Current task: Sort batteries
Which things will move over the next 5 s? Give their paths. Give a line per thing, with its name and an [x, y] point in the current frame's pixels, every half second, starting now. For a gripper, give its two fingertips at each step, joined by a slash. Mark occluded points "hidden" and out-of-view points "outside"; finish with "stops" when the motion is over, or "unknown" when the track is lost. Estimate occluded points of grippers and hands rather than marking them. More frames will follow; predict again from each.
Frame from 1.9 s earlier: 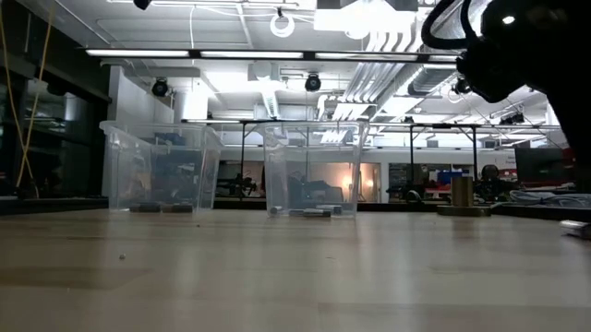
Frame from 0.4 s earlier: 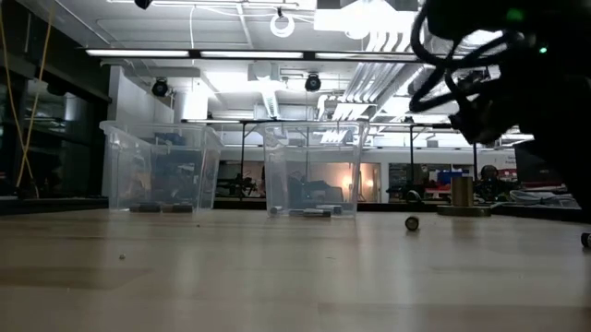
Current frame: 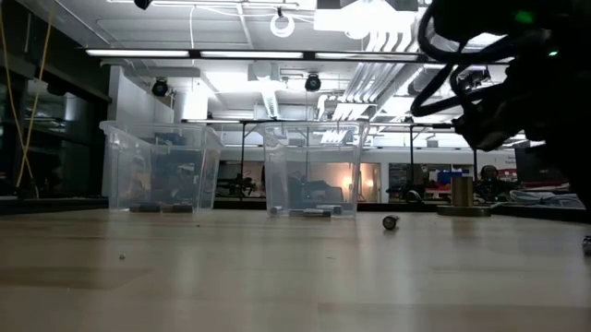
black and silver battery: [391, 222] [373, 222] [376, 222] stops
black and silver battery: [589, 248] [586, 252] [585, 255] [585, 255] [586, 253] [443, 171] [337, 111] [317, 102] [308, 128] [305, 177] [302, 207]
robot's right gripper: outside outside outside outside outside [501, 153]/[501, 154] [329, 124]/[329, 124] [312, 105]/[313, 105] [317, 100]/[317, 100] [315, 109]/[318, 111] [357, 85]/[365, 99]

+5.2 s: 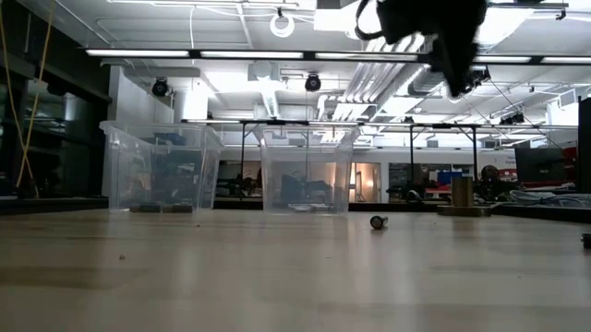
black and silver battery: [379, 222] [379, 222] [379, 222] [379, 222] [379, 222] [379, 222] [379, 222] [380, 222] [429, 214] [355, 120] [312, 156]
black and silver battery: [588, 241] [588, 241] [588, 241] [470, 164] [366, 115] [324, 143] [317, 210] stops
robot's left gripper: outside outside outside [215, 42]/[221, 28] [231, 79]/[236, 63] [225, 88]/[232, 73] [226, 86]/[231, 70] [225, 83]/[229, 66] [225, 83]/[229, 66] [244, 41]/[248, 23] [222, 64]/[230, 53]
robot's right gripper: [442, 79]/[443, 95] outside/[588, 182] outside [583, 212]/[582, 212] [335, 86]/[336, 87] [325, 86]/[336, 98] [368, 138]/[393, 149] [369, 226]/[399, 231] [419, 224]/[423, 224] [353, 103]/[355, 104] [313, 115]/[323, 124]

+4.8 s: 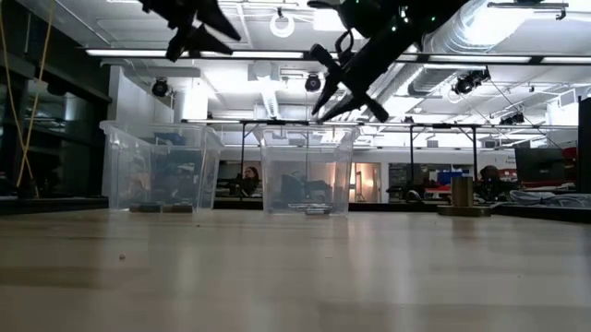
black and silver battery: [316, 121] [306, 209] stops
robot's left gripper: [234, 49]/[241, 37] [194, 85]/[205, 79] [192, 130]/[193, 130] [195, 129]/[195, 129] [197, 126]/[197, 126] [216, 47]/[216, 47] [188, 3]/[188, 3] [165, 37]/[165, 37] [166, 42]/[166, 42] [166, 42]/[166, 42] [165, 63]/[165, 63]
robot's right gripper: [314, 114]/[320, 120] [320, 78]/[329, 90] [329, 48]/[337, 61] [328, 47]/[336, 60] [328, 47]/[336, 60] [335, 23]/[340, 36] outside [425, 3]/[425, 3] [384, 50]/[384, 50] [404, 84]/[404, 84] [443, 181]/[443, 181]

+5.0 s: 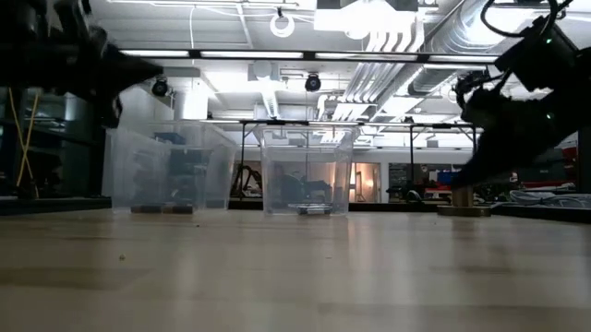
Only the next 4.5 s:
robot's left gripper: [165, 63]/[165, 63] [153, 79]/[153, 79] stops
robot's right gripper: [443, 181]/[443, 181] [469, 146]/[469, 146] [460, 83]/[460, 83] [459, 87]/[459, 87] stops

